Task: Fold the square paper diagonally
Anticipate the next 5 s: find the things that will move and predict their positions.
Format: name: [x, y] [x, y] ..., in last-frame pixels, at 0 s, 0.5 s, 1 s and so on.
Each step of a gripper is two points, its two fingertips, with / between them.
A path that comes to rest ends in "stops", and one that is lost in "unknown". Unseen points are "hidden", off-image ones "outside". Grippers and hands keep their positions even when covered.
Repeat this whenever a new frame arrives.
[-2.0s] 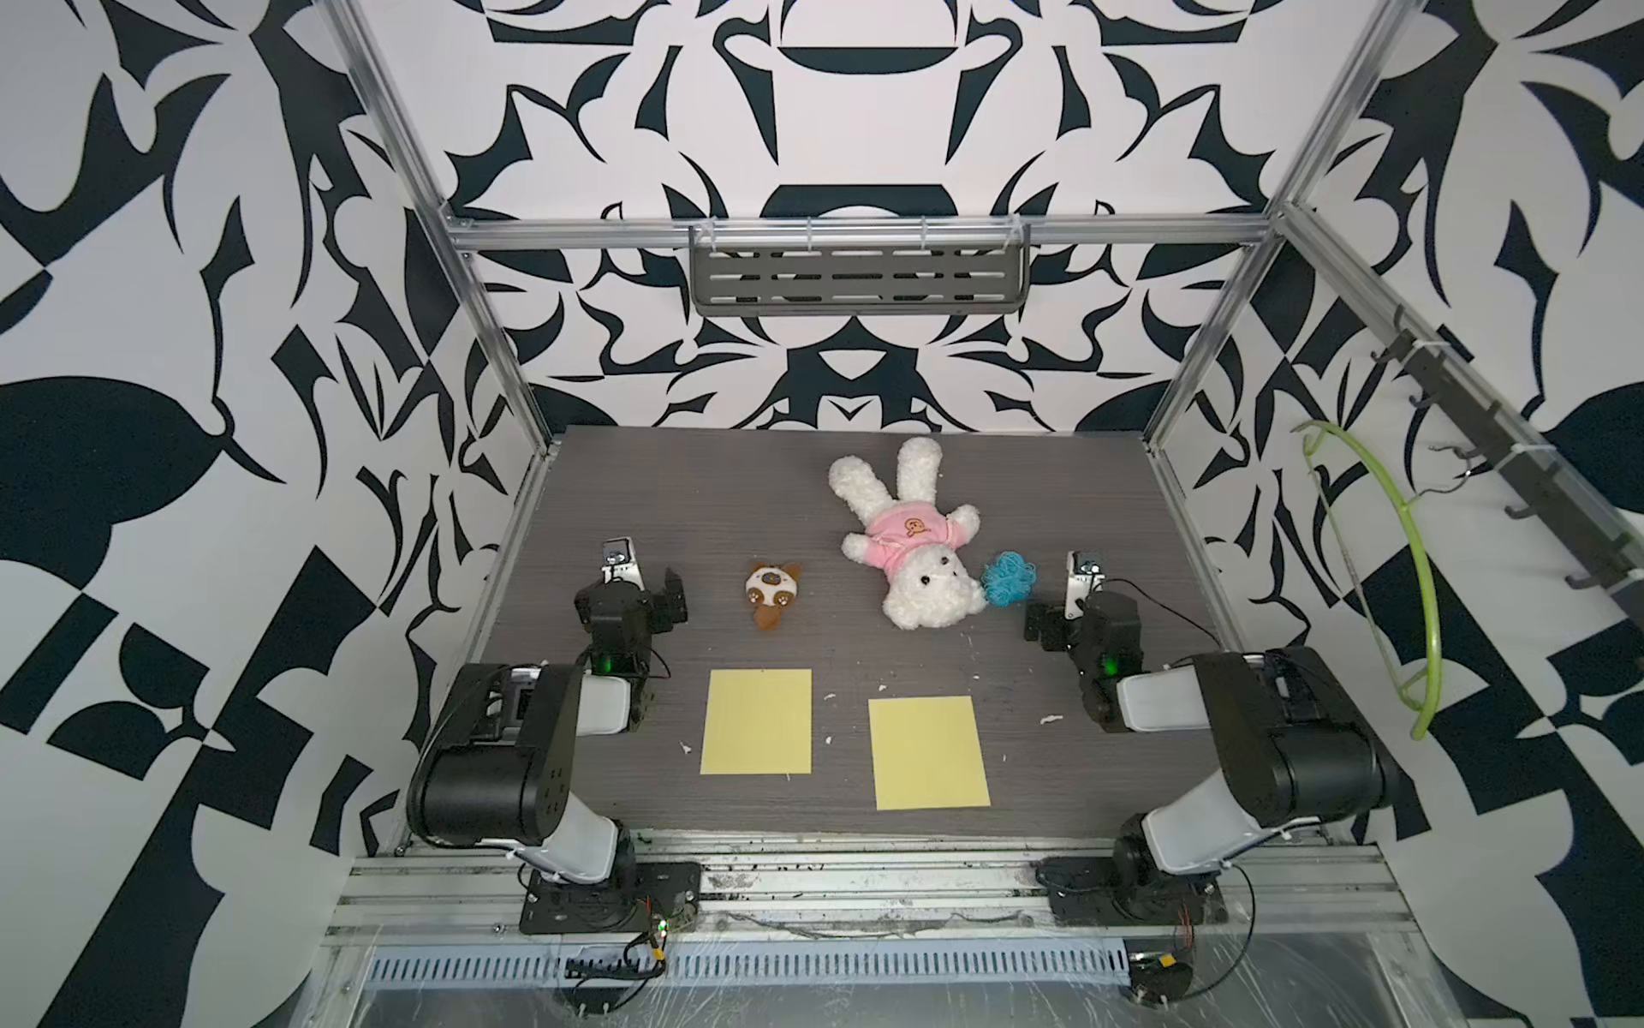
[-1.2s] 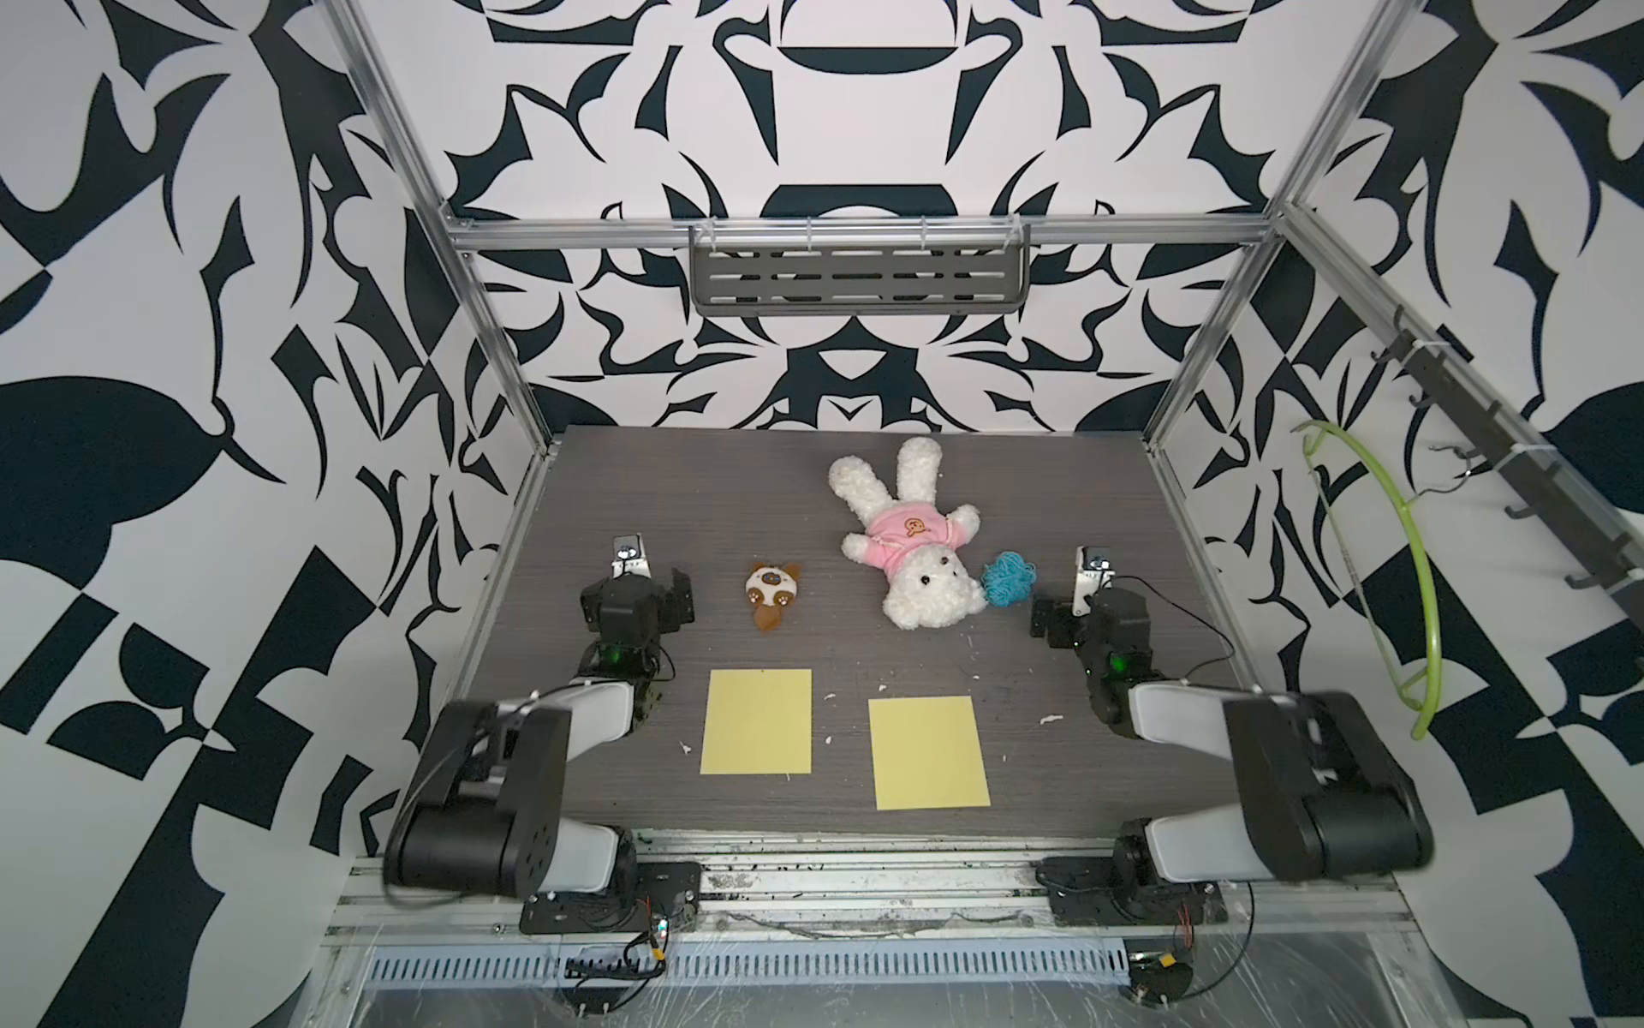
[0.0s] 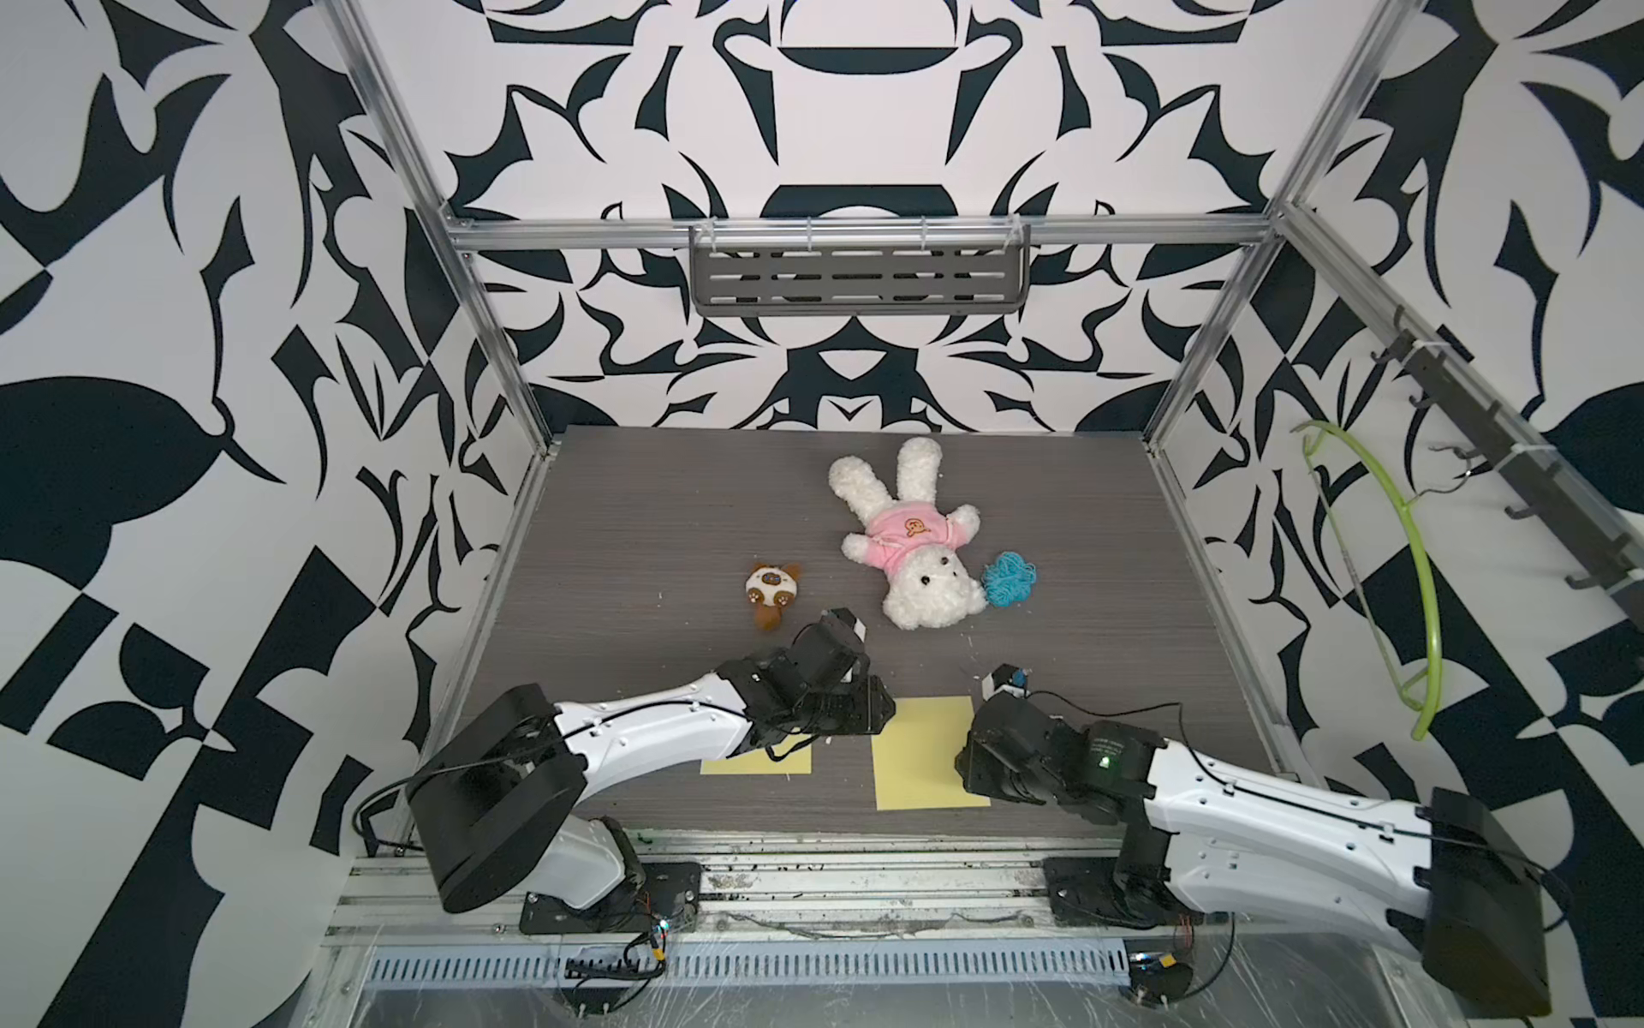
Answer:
yellow square paper: [927, 750] [927, 750] [927, 750] [911, 739] [889, 732] [889, 732] [889, 732] [889, 732] [886, 730] stops
left gripper: [881, 694]/[884, 714] [899, 707]/[899, 725] [896, 717]/[894, 732] [879, 724]/[875, 736] [852, 727]/[847, 737] stops
right gripper: [963, 774]/[966, 753] [968, 786]/[968, 766] [968, 789]/[966, 768] [953, 762]/[949, 745] [939, 734]/[932, 718] [960, 718]/[955, 698] [952, 733]/[950, 718] [944, 739]/[942, 725] [934, 735]/[932, 724] [923, 720]/[921, 710] [914, 698]/[914, 689]

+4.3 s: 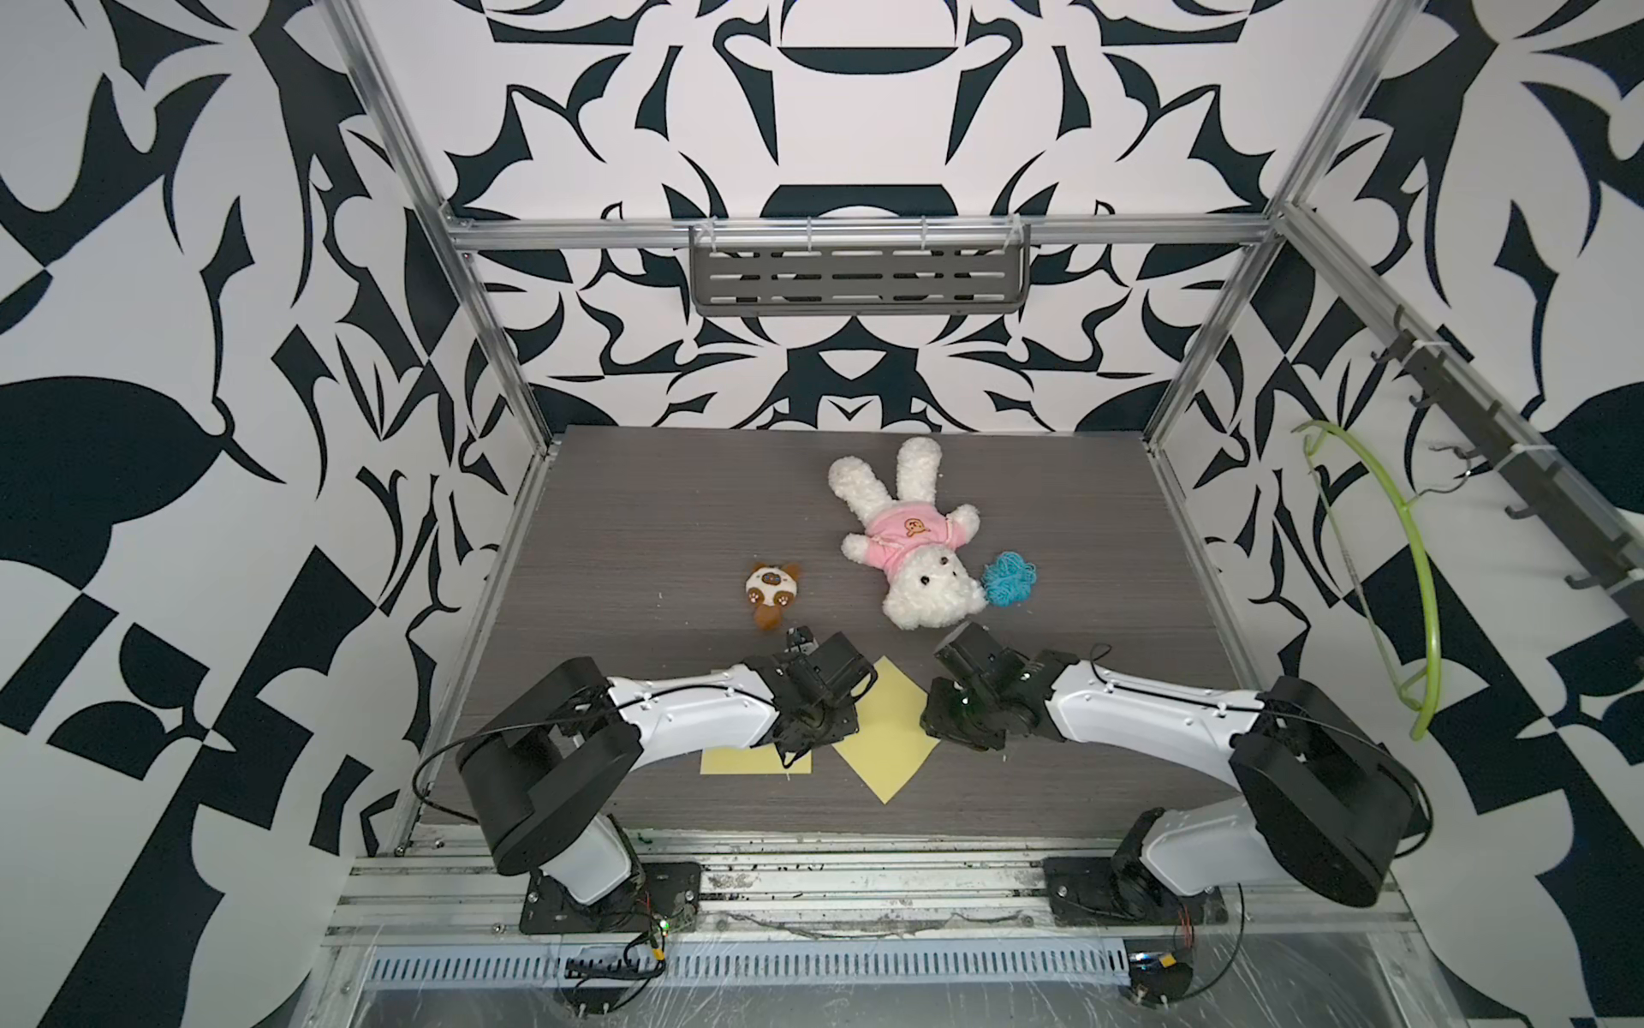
right gripper: [927, 730]/[925, 720] [918, 708]/[917, 698] [909, 686]/[910, 677] [900, 670]/[903, 662] [892, 677]/[895, 670] [886, 683]/[889, 675] [886, 680]/[889, 672] [886, 677]/[889, 669] [899, 694]/[899, 683] [910, 713]/[908, 696] [918, 723]/[915, 705]

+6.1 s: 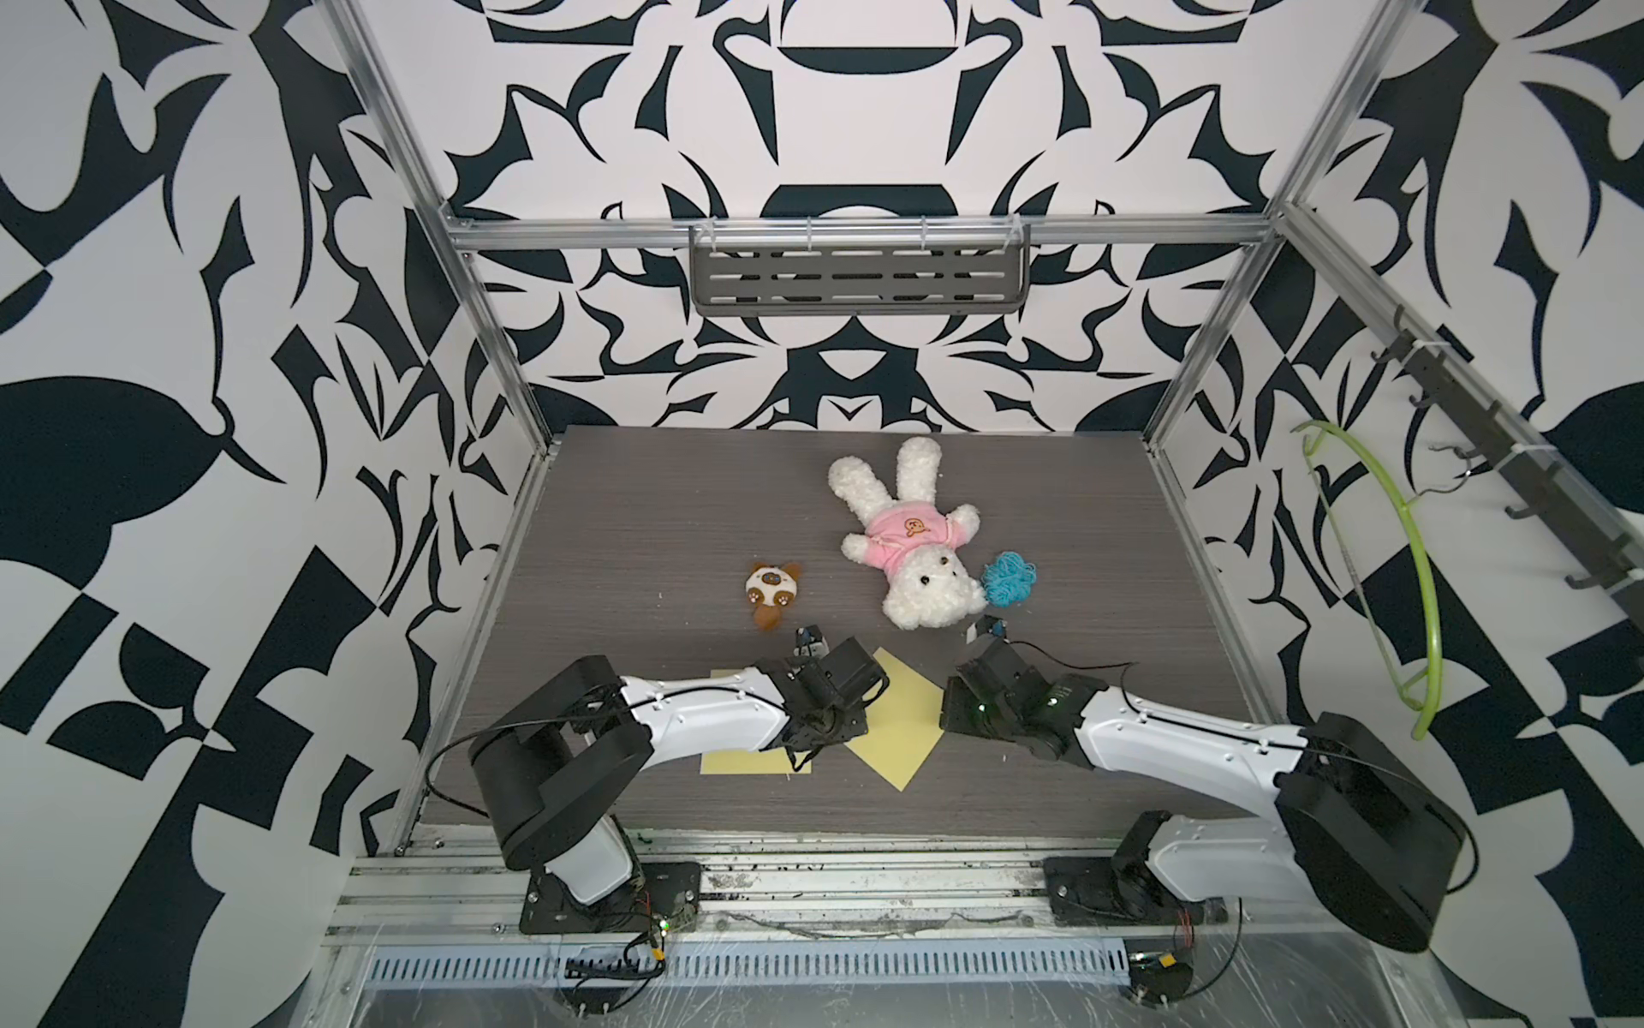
yellow square paper: [891, 717] [925, 718] [934, 717] [937, 719] [938, 720] [931, 715] [926, 713] stops
right gripper: [945, 725]/[943, 712] [971, 723]/[968, 712] [976, 720]/[974, 710] [976, 720]/[974, 709] [974, 720]/[972, 709] [955, 710]/[954, 700] [920, 711]/[920, 700] [893, 715]/[893, 705] stops

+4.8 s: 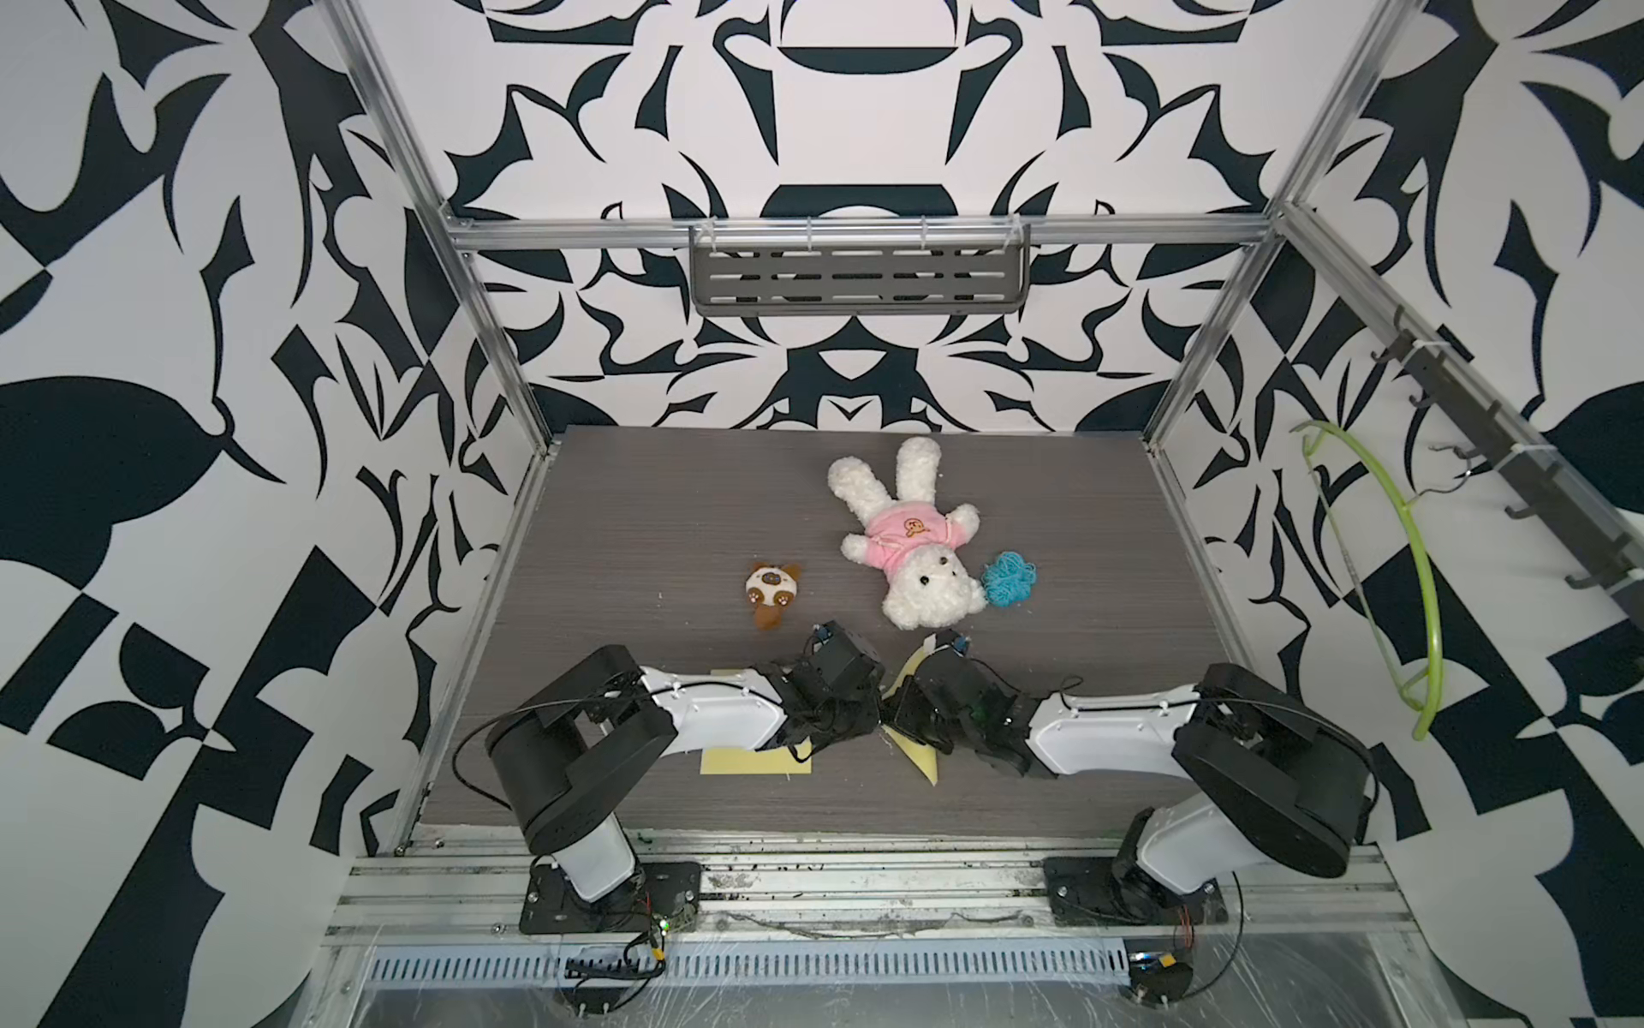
yellow square paper: [915, 712] [925, 711] [935, 709] [985, 730] [941, 707] [907, 715] [919, 754] [922, 756] [920, 755] [912, 752] [904, 750]
left gripper: [876, 717]/[871, 727] [872, 718]/[867, 729] [868, 720]/[863, 730] [881, 702]/[875, 715] [872, 688]/[867, 701] [857, 687]/[853, 700] [866, 716]/[861, 728] [873, 745]/[868, 756] stops
right gripper: [884, 714]/[884, 704] [885, 709]/[886, 700] [886, 704]/[889, 696] [943, 705]/[946, 697] [926, 674]/[929, 666] [955, 696]/[957, 688] [978, 741]/[981, 734] [981, 743]/[984, 735] [970, 734]/[973, 726] [931, 720]/[933, 713] [879, 730]/[881, 722]

